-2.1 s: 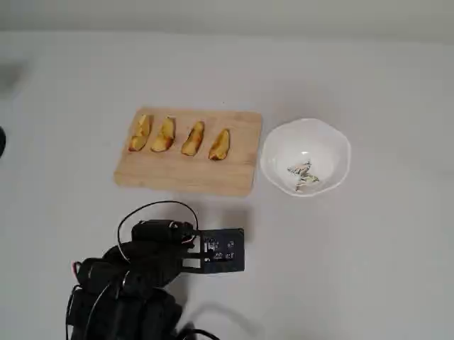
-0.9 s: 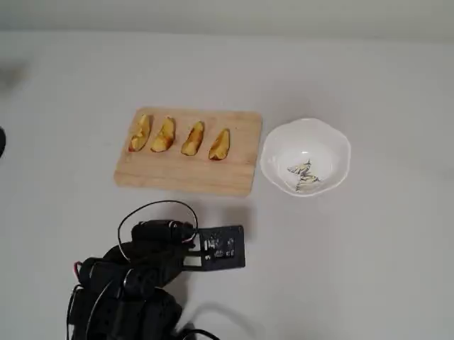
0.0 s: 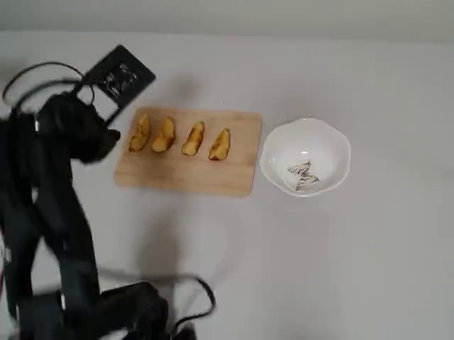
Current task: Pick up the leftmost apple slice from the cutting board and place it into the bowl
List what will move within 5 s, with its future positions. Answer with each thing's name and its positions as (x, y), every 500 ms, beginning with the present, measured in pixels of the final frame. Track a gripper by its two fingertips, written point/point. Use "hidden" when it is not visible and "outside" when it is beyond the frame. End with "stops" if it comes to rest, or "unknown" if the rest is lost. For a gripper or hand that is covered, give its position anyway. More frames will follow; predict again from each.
apple slice: (140, 133) (140, 133) (140, 133) (140, 133) (140, 133) (140, 134) (184, 133) (238, 132) (285, 140) (302, 174) (299, 177)
black robot gripper: (113, 131)/(118, 135) (121, 125)/(130, 135) (126, 128)/(140, 141) (130, 129)/(146, 143) (133, 130)/(153, 144) (135, 131)/(148, 141) (179, 129)/(187, 140) (233, 127)/(237, 140) (282, 134)/(281, 148) (299, 161)/(295, 177) (264, 145)/(262, 162)

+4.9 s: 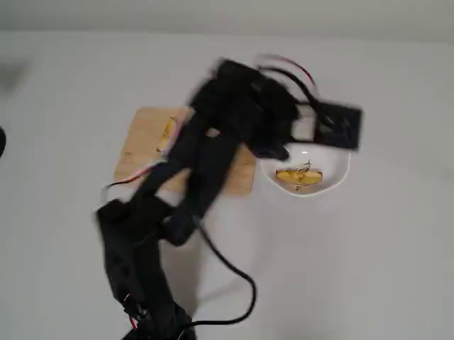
black robot gripper: (287, 140)/(285, 158) (170, 166)/(171, 178) (141, 211)/(143, 218) (156, 220)/(157, 227) (172, 229)/(172, 236) stops

